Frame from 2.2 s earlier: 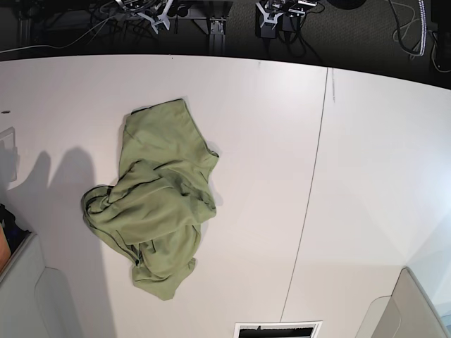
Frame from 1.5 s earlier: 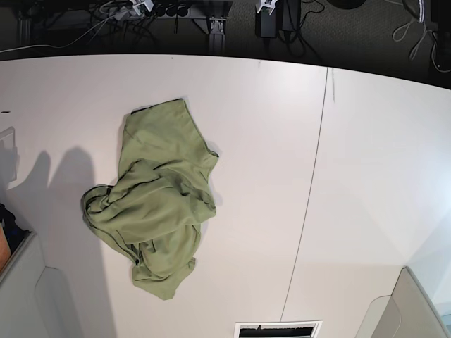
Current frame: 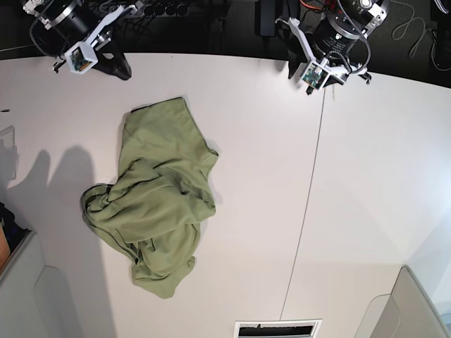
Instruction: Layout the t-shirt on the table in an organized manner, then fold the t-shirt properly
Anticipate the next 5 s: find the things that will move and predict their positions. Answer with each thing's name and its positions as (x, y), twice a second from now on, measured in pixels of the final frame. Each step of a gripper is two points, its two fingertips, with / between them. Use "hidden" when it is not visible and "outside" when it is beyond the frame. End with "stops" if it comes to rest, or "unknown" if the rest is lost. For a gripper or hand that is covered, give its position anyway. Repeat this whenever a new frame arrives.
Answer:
green t-shirt: (158, 197) (158, 197) (158, 197) (164, 197) (180, 196) (202, 194) (227, 194) (236, 193) (244, 190) (241, 193) (229, 190)
robot's left gripper: (298, 94)/(278, 81) (255, 178)/(233, 163) (202, 172)/(182, 159) (197, 166)/(190, 160) (241, 170)/(239, 168) (317, 185)/(312, 182) (356, 190)/(342, 182) (338, 205)/(322, 196) (324, 162)/(309, 151) (360, 177)/(359, 176) (364, 212)/(362, 212)
robot's right gripper: (124, 83)/(124, 83) (91, 181)/(90, 181) (89, 212)/(74, 210) (91, 208)/(83, 207) (83, 210)/(83, 210) (53, 177)/(52, 176) (36, 173)/(36, 172) (107, 176)/(89, 177) (149, 154)/(148, 155) (109, 197)/(108, 197) (61, 213)/(60, 213)

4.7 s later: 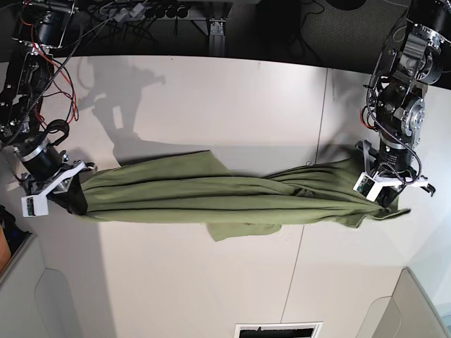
green t-shirt: (236, 195) (224, 186) (223, 185) (224, 185) (223, 191) (222, 200) (222, 203) (222, 201) (222, 199) (229, 201) (249, 191)
robot's left gripper: (377, 201)/(376, 200) (344, 195)/(343, 195) (346, 163)/(329, 151) (355, 169)/(338, 157) (351, 166)/(350, 165) (360, 213)/(358, 212) (348, 212)/(347, 211) (370, 229)/(354, 221) (322, 193)/(306, 183) (298, 174)/(298, 173) (332, 204)/(332, 204)
robot's right gripper: (79, 216)/(78, 216) (72, 212)/(50, 211) (100, 188)/(79, 188) (154, 163)/(130, 169) (122, 196)/(121, 196) (68, 240)/(67, 240) (68, 243)/(67, 243) (103, 235)/(84, 235) (102, 189)/(84, 188) (131, 190)/(126, 190) (106, 215)/(105, 215)

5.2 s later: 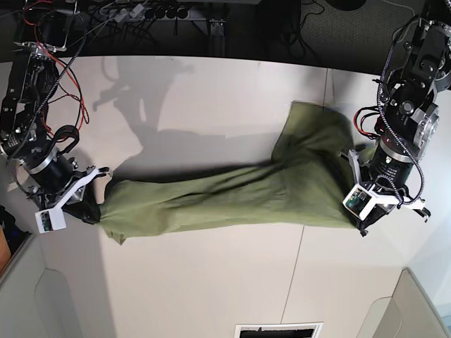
green t-shirt: (259, 184) (246, 180) (244, 180) (244, 180) (245, 178) (251, 162) (250, 154) (250, 163) (258, 172) (253, 193) (235, 212)
robot's left gripper: (348, 224)/(347, 223) (337, 191)/(330, 183) (309, 160)/(298, 148) (305, 116)/(295, 105) (287, 103)/(286, 102) (260, 70)/(259, 69) (256, 46)/(256, 45) (290, 81)/(289, 80) (318, 119)/(317, 118) (335, 156)/(334, 155) (356, 203)/(355, 202)
robot's right gripper: (91, 227)/(91, 227) (96, 233)/(76, 233) (97, 215)/(76, 214) (117, 181)/(99, 179) (116, 214)/(115, 214) (75, 226)/(75, 226) (109, 201)/(94, 201) (114, 194)/(93, 192) (131, 215)/(130, 215) (83, 263)/(81, 263) (82, 256)/(81, 256)

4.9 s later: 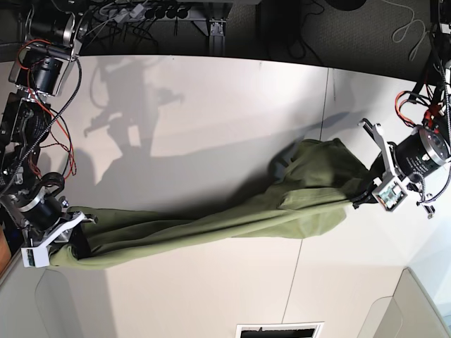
green t-shirt: (236, 208) (229, 225) (222, 181) (219, 163) (221, 160) (221, 160) (221, 160) (231, 185) (241, 210) (238, 192) (238, 192)
robot's left gripper: (348, 197)/(347, 196) (374, 231)/(373, 230) (345, 141)/(344, 140) (341, 107)/(341, 106) (344, 126)/(333, 103) (366, 210)/(347, 201) (355, 216)/(337, 216) (324, 223)/(323, 222) (356, 321)/(354, 320) (329, 268)/(312, 261) (344, 262)/(329, 254)
robot's right gripper: (79, 261)/(78, 261) (89, 267)/(87, 266) (103, 170)/(102, 170) (105, 146)/(88, 149) (56, 201)/(38, 199) (68, 226)/(53, 220) (72, 222)/(55, 215) (72, 206)/(72, 206) (67, 243)/(67, 243) (92, 177)/(77, 173) (79, 214)/(61, 210)

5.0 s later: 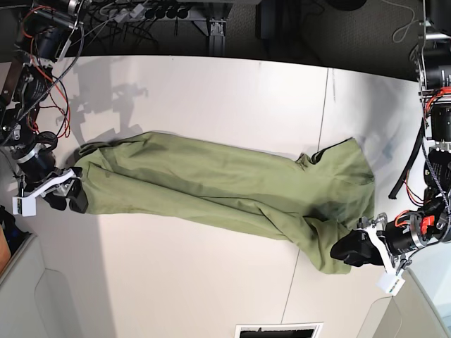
green t-shirt: (238, 192) (234, 190) (233, 187) (242, 171) (249, 161) (248, 159) (241, 153) (232, 151) (241, 154) (242, 154) (254, 156)
robot's left gripper: (344, 262)/(329, 254) (331, 199)/(317, 189) (342, 171)/(338, 168) (381, 206)/(380, 206) (352, 240)/(352, 240) (296, 164)/(295, 163) (327, 158)/(326, 158) (333, 192)/(332, 191) (329, 210)/(328, 209) (321, 201)/(320, 201) (297, 231)/(297, 231)
robot's right gripper: (79, 214)/(61, 210) (91, 222)/(91, 222) (98, 209)/(98, 209) (106, 165)/(105, 165) (130, 188)/(130, 188) (211, 214)/(211, 214) (172, 209)/(172, 209) (166, 159)/(166, 159) (167, 207)/(167, 207) (194, 216)/(194, 216) (196, 187)/(196, 187)

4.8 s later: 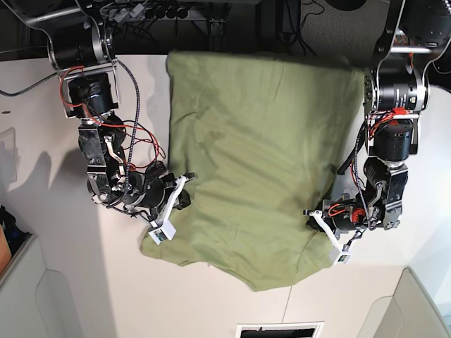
green t-shirt: (254, 162) (255, 146) (255, 144) (237, 146) (236, 154) (241, 160) (237, 162) (230, 168) (232, 174) (233, 176) (227, 169)
robot's left gripper: (312, 223)/(311, 223) (267, 230)/(266, 230) (277, 215)/(277, 215) (271, 125)/(271, 124) (267, 189)/(266, 189) (253, 225)/(253, 225) (315, 159)/(314, 158) (346, 187)/(345, 186) (334, 220)/(333, 219) (329, 149)/(328, 148) (329, 133)/(329, 132)
robot's right gripper: (186, 206)/(186, 206) (204, 163)/(204, 163) (216, 229)/(216, 229) (221, 209)/(221, 210) (169, 202)/(169, 202) (170, 183)/(170, 183) (160, 203)/(160, 203) (146, 193)/(146, 193) (134, 211)/(133, 211) (145, 117)/(144, 117) (144, 64)/(144, 64)

